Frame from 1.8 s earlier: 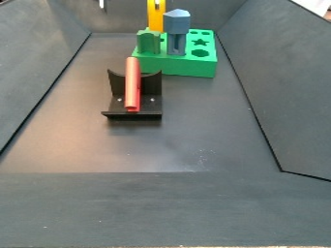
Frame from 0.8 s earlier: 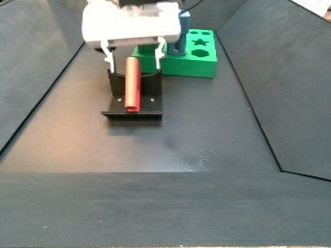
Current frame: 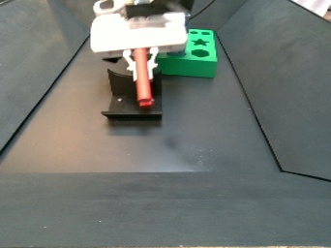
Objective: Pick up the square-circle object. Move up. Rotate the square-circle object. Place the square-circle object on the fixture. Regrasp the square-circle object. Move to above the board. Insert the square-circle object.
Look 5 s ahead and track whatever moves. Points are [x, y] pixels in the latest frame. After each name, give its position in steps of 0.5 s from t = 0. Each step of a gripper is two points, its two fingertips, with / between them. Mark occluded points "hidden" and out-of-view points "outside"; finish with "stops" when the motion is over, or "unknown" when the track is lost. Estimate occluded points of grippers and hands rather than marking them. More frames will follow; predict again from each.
red square-circle peg: [143, 78] [170, 49] [207, 21] [213, 12] [211, 8] [209, 6] [206, 6] stops
gripper: [137, 82]/[154, 80] [159, 57]/[178, 55] [190, 26]/[211, 25] outside outside outside outside outside/[223, 0] outside/[219, 0] outside outside

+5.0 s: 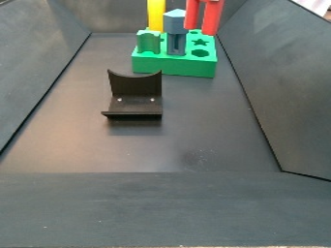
red square-circle peg: [205, 5] [208, 4] [211, 4] [214, 5] [213, 25] [210, 47] [206, 68] [204, 78] stops
gripper: outside outside outside outside [224, 25]/[204, 25] [219, 52]/[201, 53] [215, 72]/[198, 72] [212, 82]/[196, 82] [224, 70]/[186, 69] [230, 49]/[190, 49] [226, 48]/[192, 55]

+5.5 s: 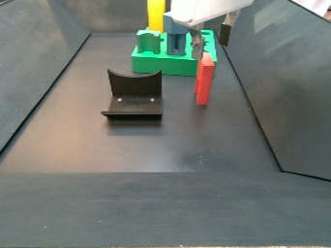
red square-circle peg: [204, 78] [204, 78] [204, 78] [204, 78] [204, 78] [204, 78] [204, 78] [204, 78] [206, 72] [209, 61] [214, 43]
gripper: [221, 45]/[198, 58] [214, 44]/[205, 60] [207, 43]/[212, 61] [200, 43]/[221, 60] [195, 44]/[226, 59] [191, 47]/[230, 56] [190, 50]/[231, 53] [190, 58]/[230, 59] [188, 80]/[225, 80] [199, 70]/[216, 71] [204, 42]/[222, 42]

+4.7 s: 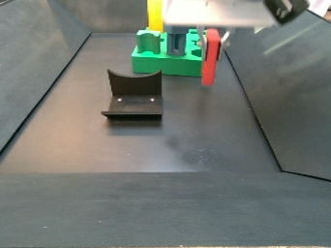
red square-circle peg: [210, 56] [216, 33] [221, 10] hidden hidden hidden hidden hidden hidden hidden [186, 0]
gripper: [201, 62]/[218, 62] [207, 30]/[225, 30] outside outside outside outside outside outside outside outside outside

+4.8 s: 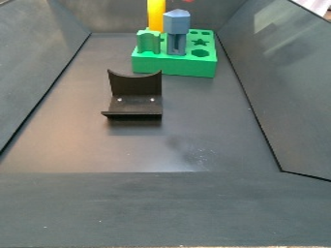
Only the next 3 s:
red square-circle peg: [185, 0] [187, 0] [190, 1] [191, 3] [190, 5] [194, 8] [200, 11]
gripper: outside outside outside outside outside [201, 7]/[206, 3] [204, 12]/[208, 8]

